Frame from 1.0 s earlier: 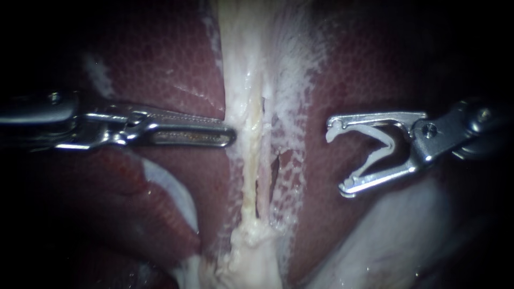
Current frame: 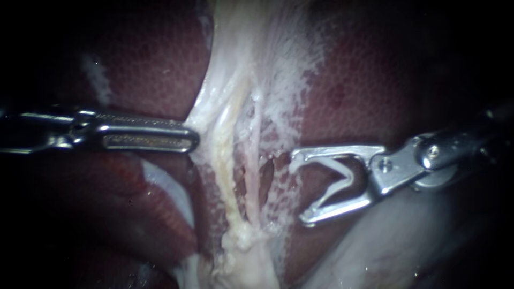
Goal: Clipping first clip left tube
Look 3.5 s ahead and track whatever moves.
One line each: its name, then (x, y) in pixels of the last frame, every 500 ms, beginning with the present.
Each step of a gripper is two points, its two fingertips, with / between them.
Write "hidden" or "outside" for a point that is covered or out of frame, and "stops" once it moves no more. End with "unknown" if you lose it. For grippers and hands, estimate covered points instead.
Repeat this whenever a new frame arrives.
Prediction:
white surgical clip: (324, 181) (284, 205) (262, 218) (248, 224) (239, 227) (235, 228) stops
right gripper: (292, 156)/(303, 221) (257, 183)/(264, 241) (236, 197)/(243, 252) (225, 202)/(228, 257) (216, 205)/(218, 261) (212, 211)/(214, 259) (210, 220)/(212, 254) (207, 228)/(210, 248)

